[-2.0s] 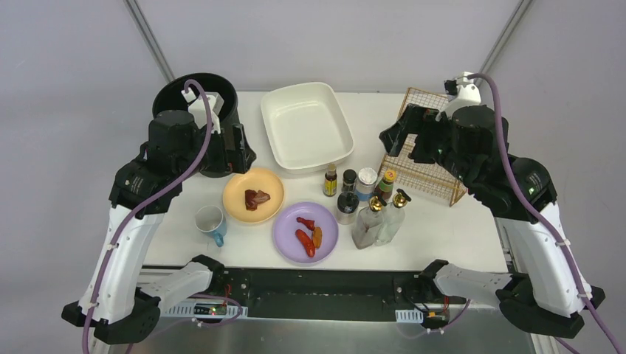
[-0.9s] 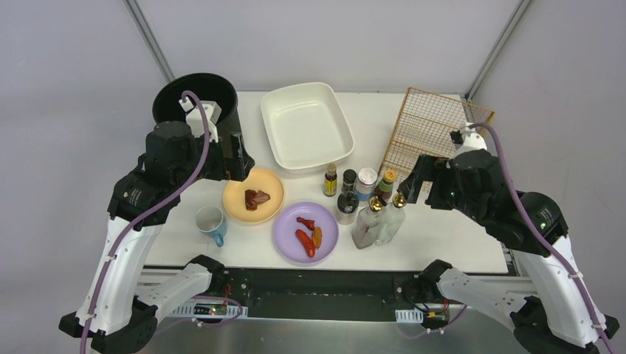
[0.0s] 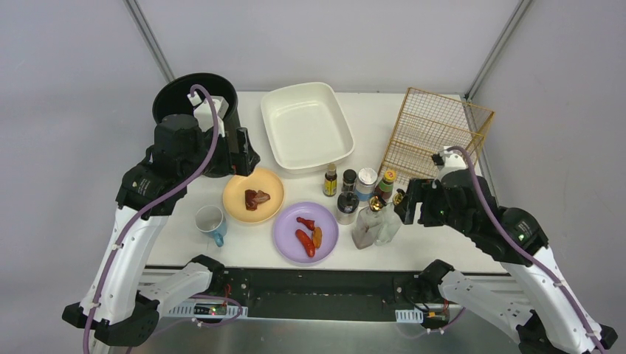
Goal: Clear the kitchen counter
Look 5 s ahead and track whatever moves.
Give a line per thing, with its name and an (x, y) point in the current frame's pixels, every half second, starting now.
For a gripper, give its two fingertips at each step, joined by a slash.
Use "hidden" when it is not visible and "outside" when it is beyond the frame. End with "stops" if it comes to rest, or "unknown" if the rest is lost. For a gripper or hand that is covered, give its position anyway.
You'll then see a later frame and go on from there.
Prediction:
clear glass bottle with gold spout: (390, 219) (389, 219) (389, 219) (392, 217) (408, 195) (422, 168) (430, 128) (433, 100) (434, 78) (429, 84) (418, 115)
robot's left gripper: (227, 151)/(259, 156) (229, 149)/(260, 155) (230, 149)/(262, 155) (230, 149)/(262, 155) (231, 149)/(262, 155) (233, 149)/(263, 156) (239, 150)/(268, 157) (243, 155)/(271, 162) (245, 162)/(273, 169) (246, 169)/(274, 174) (245, 176)/(272, 181)
robot's right gripper: (396, 207)/(420, 206) (390, 202)/(411, 198) (387, 199)/(402, 195) (390, 198)/(400, 195) (404, 182)/(416, 180) (422, 135)/(436, 134) (435, 87)/(448, 88) (450, 44)/(463, 46) (444, 30)/(456, 32) (440, 36)/(451, 39) (424, 78)/(434, 81)

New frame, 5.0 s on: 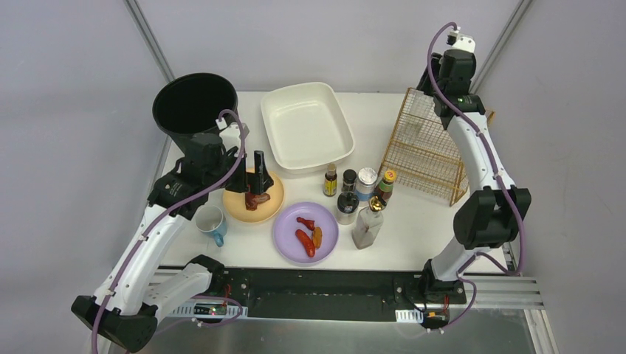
robot's right gripper: (424, 77)/(434, 80) (422, 83)/(432, 86) (422, 74)/(446, 82) (425, 95)/(452, 101) (411, 165)/(435, 165) (401, 213)/(423, 210) (395, 226)/(416, 221) (385, 221)/(405, 212) (373, 217)/(394, 200) (363, 210)/(381, 196) (367, 205)/(376, 198)

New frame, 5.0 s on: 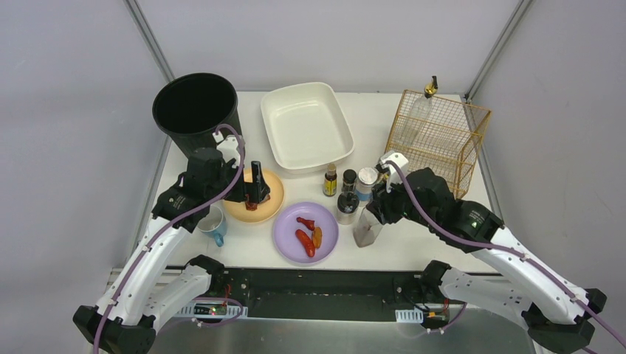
glass bottle with brown liquid: (370, 223) (382, 216) (414, 190) (436, 158) (459, 124) (461, 103) (461, 91) (454, 101) (442, 117) (437, 123) (435, 125)
robot's right gripper: (368, 205)/(376, 198) (380, 198)/(389, 191) (413, 166)/(425, 161) (446, 124)/(461, 122) (467, 80)/(482, 82) (476, 56)/(489, 59) (476, 47)/(488, 50) (471, 58)/(482, 60) (453, 83)/(464, 84) (446, 98)/(456, 99) (440, 99)/(450, 100)

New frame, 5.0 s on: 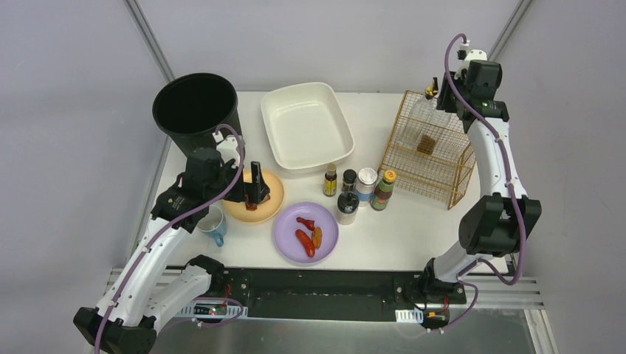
sauce bottle with green label and yellow cap: (383, 191) (383, 191) (383, 191) (383, 191) (383, 191) (383, 191) (388, 190) (394, 186) (410, 162) (416, 135) (414, 124)
robot's right gripper: (440, 99)/(451, 100) (446, 86)/(471, 90) (430, 92)/(462, 97) (389, 150)/(416, 151) (382, 168)/(406, 168) (380, 176)/(398, 175) (383, 177)/(393, 177) (392, 171)/(403, 170) (409, 142)/(421, 142) (421, 112)/(433, 114) (420, 96)/(431, 99)

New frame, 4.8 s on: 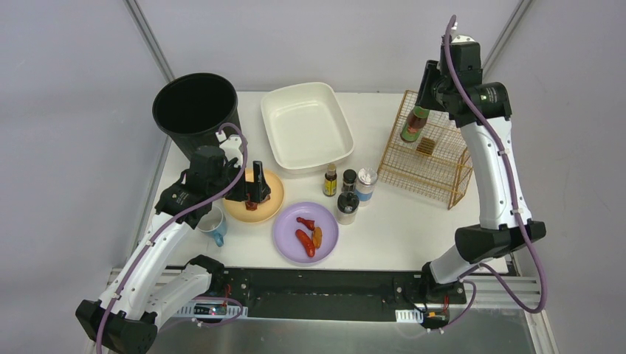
sauce bottle with green label and yellow cap: (417, 120) (407, 131) (399, 140) (401, 141) (404, 143) hidden hidden hidden (404, 143) stops
white shaker jar with blue label: (366, 184) (366, 184) (366, 184) (366, 184) (366, 184) (366, 184) (366, 184) (366, 184) (366, 184) (366, 186) (378, 185)
robot's right gripper: (422, 97)/(433, 99) (412, 105)/(422, 108) (403, 119)/(413, 121) (401, 121)/(412, 123) (401, 113)/(422, 118) (395, 124)/(418, 127) (367, 164)/(394, 164) (355, 168)/(384, 169) (352, 177)/(380, 178) (357, 179)/(375, 179) (370, 180)/(389, 180)

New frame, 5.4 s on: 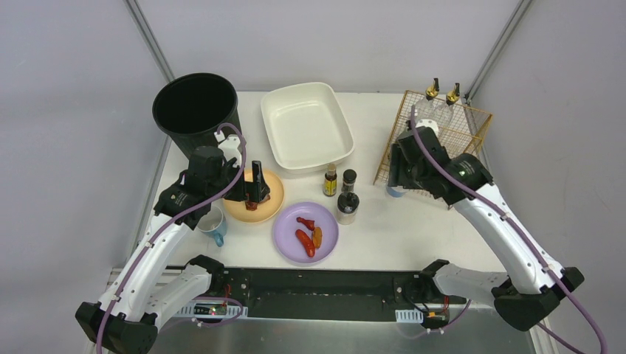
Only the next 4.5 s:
white shaker jar with blue label: (398, 182) (411, 167) (423, 153) (433, 140) (429, 144) (424, 149) (422, 151) (422, 152) hidden hidden
robot's right gripper: (394, 176)/(414, 177) (442, 148)/(464, 155) (445, 124)/(465, 132) (433, 128)/(451, 136) (425, 135)/(442, 143) (421, 138)/(438, 146) (419, 136)/(441, 146) (428, 132)/(452, 144) (393, 149)/(420, 156) (357, 181)/(384, 181)

